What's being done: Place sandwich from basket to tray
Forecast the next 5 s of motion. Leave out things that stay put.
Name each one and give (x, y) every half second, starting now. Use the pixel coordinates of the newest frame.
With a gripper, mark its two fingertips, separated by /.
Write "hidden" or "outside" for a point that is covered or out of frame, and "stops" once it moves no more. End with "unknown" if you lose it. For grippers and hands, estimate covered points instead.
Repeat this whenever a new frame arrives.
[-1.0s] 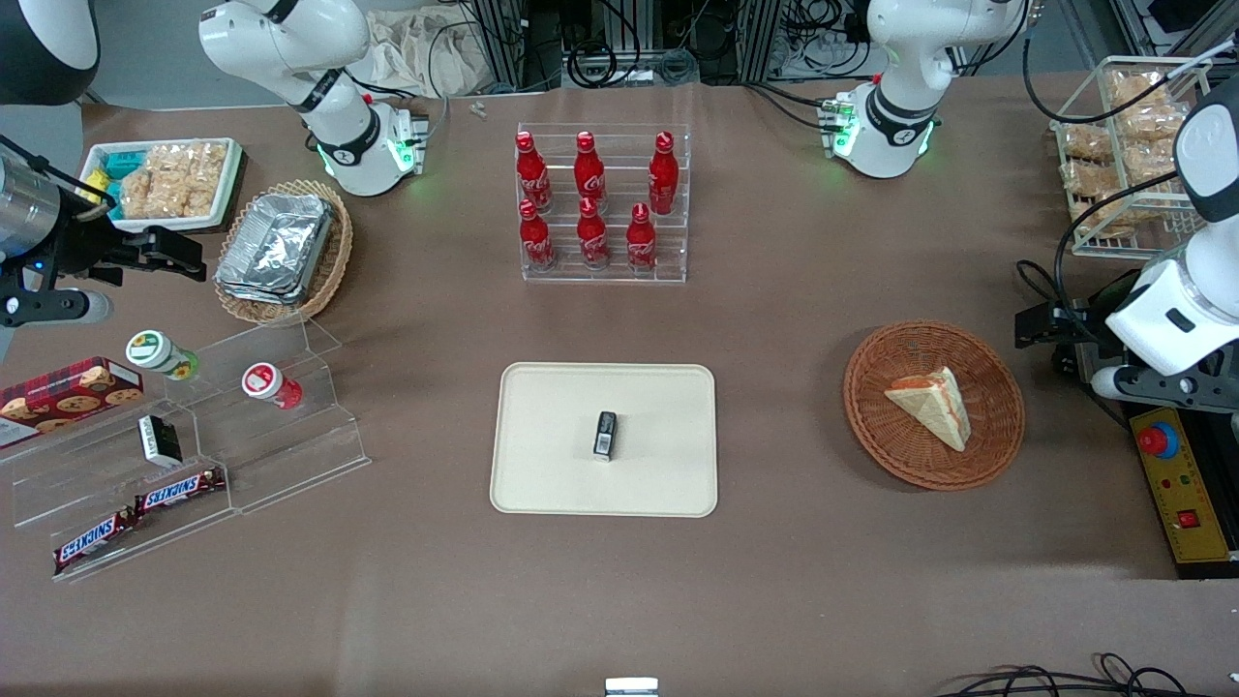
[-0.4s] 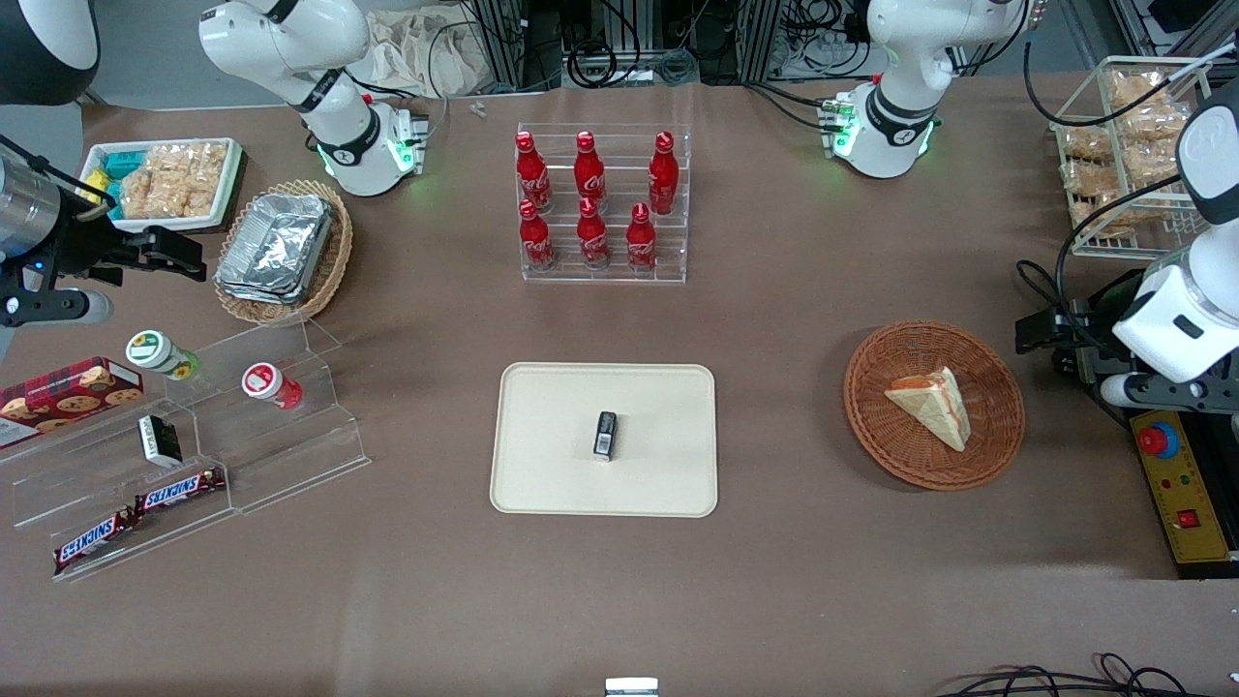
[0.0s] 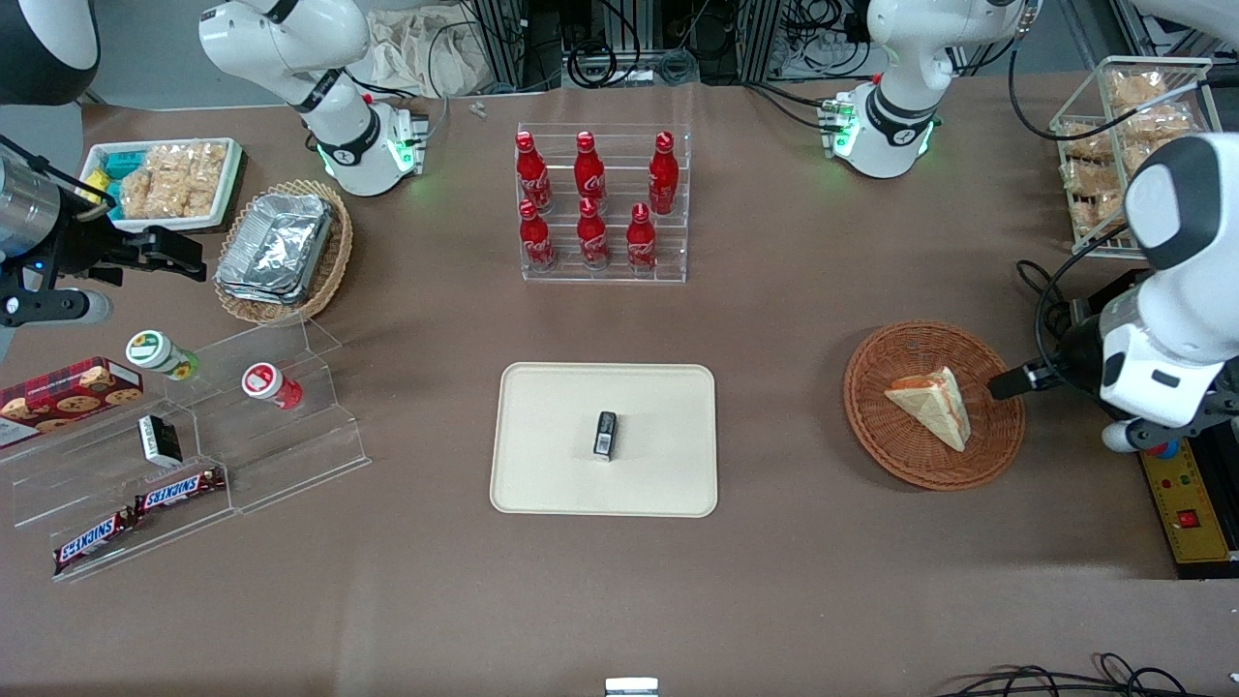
triangular sandwich: (933, 405) (933, 405) (933, 405) (933, 405) (933, 405) (933, 405) (943, 418) (971, 430) (933, 438) (832, 445) (765, 449)
gripper: (998, 404)/(1057, 381) (968, 431)/(1005, 389) (936, 434)/(970, 392) (929, 422)/(962, 381) (929, 419)/(962, 378) (922, 421)/(948, 385) (933, 420)/(943, 405) (976, 432)/(983, 421) (961, 437)/(969, 426) (839, 435)/(852, 429) (730, 436)/(742, 433)

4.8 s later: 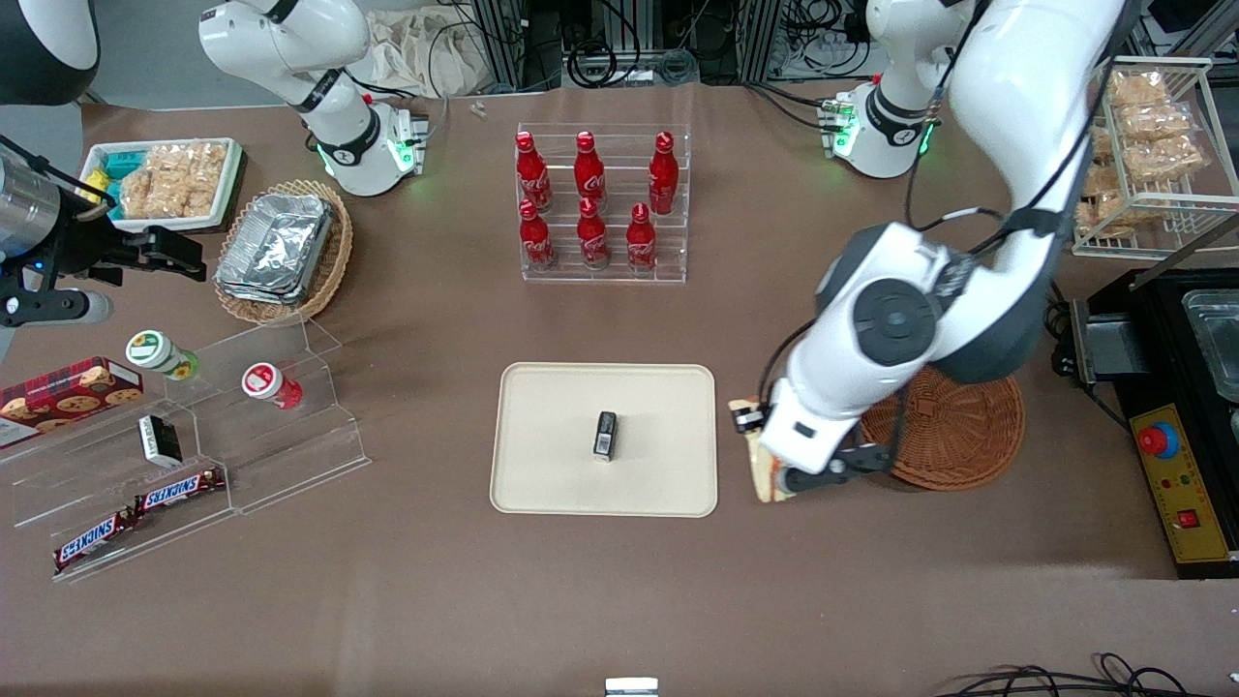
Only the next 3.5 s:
triangular sandwich: (765, 449) hidden hidden hidden (683, 445) stops
gripper: (759, 438)/(772, 434) (691, 424)/(703, 422) (680, 422)/(692, 421) (679, 433)/(690, 432) (676, 438)/(693, 436) (675, 452)/(726, 445) (730, 443)/(789, 429) (822, 394)/(890, 386)

